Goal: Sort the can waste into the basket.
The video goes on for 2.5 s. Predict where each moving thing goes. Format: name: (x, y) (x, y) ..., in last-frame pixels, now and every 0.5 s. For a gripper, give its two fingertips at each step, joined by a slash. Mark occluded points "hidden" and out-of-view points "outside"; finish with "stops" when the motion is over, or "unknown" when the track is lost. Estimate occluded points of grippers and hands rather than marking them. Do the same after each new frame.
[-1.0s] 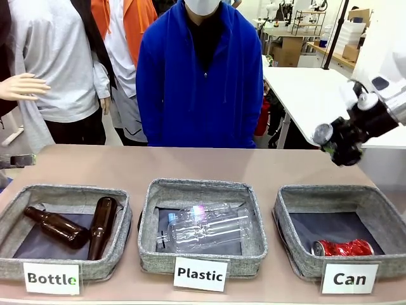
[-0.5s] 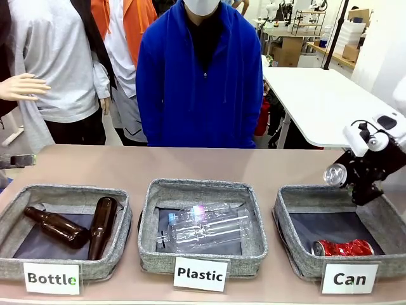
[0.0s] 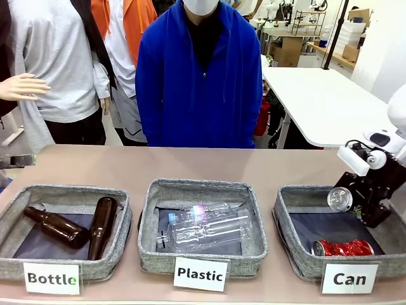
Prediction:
black soda can: (360, 204) (360, 200) (339, 228) (340, 229) stops
robot's right gripper: (339, 216)/(341, 218) (339, 207)/(347, 217) (337, 196)/(353, 220) (331, 176)/(331, 193) (334, 157)/(330, 146) (331, 157)/(326, 142)

